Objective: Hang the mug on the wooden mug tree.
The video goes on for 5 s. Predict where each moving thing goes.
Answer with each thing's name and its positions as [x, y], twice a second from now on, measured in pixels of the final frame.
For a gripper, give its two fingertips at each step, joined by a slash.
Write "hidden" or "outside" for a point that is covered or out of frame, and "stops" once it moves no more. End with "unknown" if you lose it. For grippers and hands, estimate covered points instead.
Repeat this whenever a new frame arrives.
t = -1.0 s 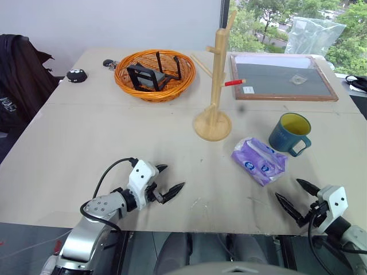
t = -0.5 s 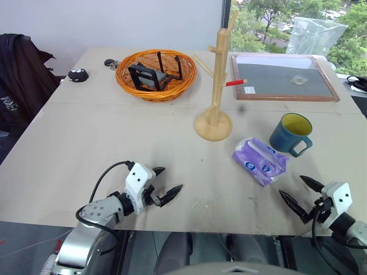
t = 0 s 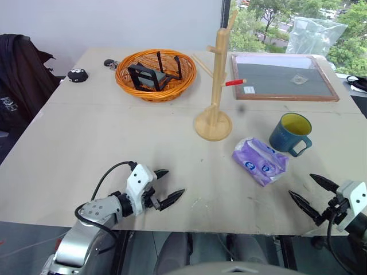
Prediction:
purple tissue pack: [260, 161] [259, 161] [261, 156] [291, 131] [358, 116] [352, 156] stops
teal mug with yellow interior: [291, 133] [291, 133] [291, 133] [291, 133] [291, 133] [291, 133] [291, 133] [291, 133] [292, 132] [289, 129] [278, 106]
left gripper: [169, 171]/[185, 189] [183, 162]/[193, 188] [196, 155]/[204, 187] [217, 134]/[228, 167] [252, 112]/[264, 146] [257, 121]/[266, 156] [248, 125]/[257, 158] [237, 123]/[247, 152] [236, 119]/[249, 148] [235, 121]/[249, 150] [218, 122]/[236, 148]
right gripper: [288, 190]/[310, 174] [265, 170]/[285, 149] [253, 168]/[267, 155] [263, 146]/[275, 136] outside outside [288, 155]/[316, 153] [295, 151]/[309, 150] [299, 147]/[307, 144] [301, 134]/[307, 131] [289, 97]/[293, 94]

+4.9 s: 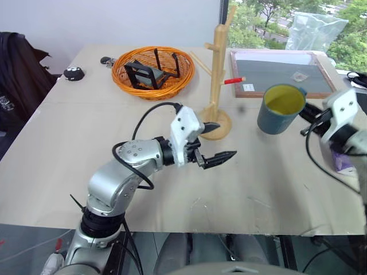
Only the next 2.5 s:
teal mug with yellow interior: [281, 108] [267, 95] [255, 98] [239, 102] [230, 105] [232, 107]
left gripper: [220, 125]/[237, 152] [207, 111]/[231, 132] [193, 109]/[219, 126] [188, 104]/[216, 120] [185, 116]/[211, 133] [179, 140]/[203, 156]
right gripper: [293, 102]/[298, 99] [272, 78]/[274, 73] [258, 80]/[260, 76] [246, 85]/[246, 70] [259, 95]/[261, 70] [279, 118]/[284, 95]

